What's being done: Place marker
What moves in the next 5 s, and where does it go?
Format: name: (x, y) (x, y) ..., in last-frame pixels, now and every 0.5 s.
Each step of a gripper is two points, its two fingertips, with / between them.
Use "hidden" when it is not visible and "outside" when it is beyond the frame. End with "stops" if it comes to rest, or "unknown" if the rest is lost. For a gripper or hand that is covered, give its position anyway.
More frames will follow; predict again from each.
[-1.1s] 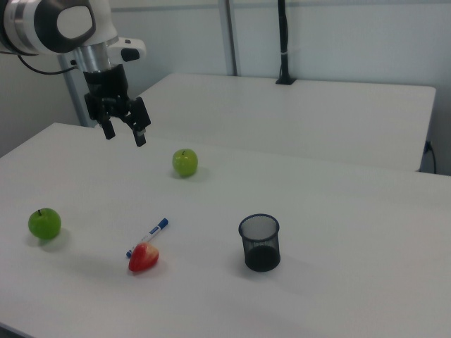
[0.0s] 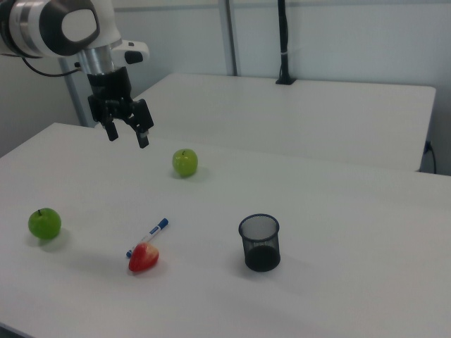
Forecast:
blue and white marker: (147, 238) (147, 238) (147, 238) (147, 238) (147, 238) (147, 238) (148, 237) (149, 237) (150, 217) (152, 197) (163, 182)
gripper: (144, 146)/(116, 139) (155, 166)/(127, 159) (164, 196)/(137, 188) (173, 214)/(148, 206) (173, 226)/(149, 218) (170, 230)/(154, 225) (164, 229)/(160, 228) (165, 227)/(160, 226) (161, 200)/(156, 199) (154, 168)/(149, 167) (179, 174)/(175, 172)

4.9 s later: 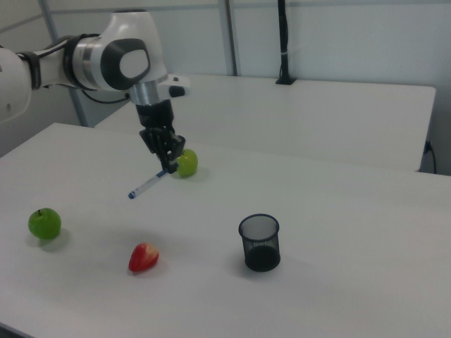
blue and white marker: (154, 181) (208, 187) (247, 193) (255, 199) (264, 205) (264, 210) (264, 228) (264, 235) stops
gripper: (172, 172)/(167, 170) (226, 178)/(221, 176) (271, 176)/(267, 174) (284, 170)/(279, 168) (283, 186)/(278, 184) (283, 195)/(278, 193) (286, 196)/(274, 191) (292, 197)/(264, 185) (275, 184)/(248, 174) (197, 154)/(169, 149) (141, 147)/(110, 144)

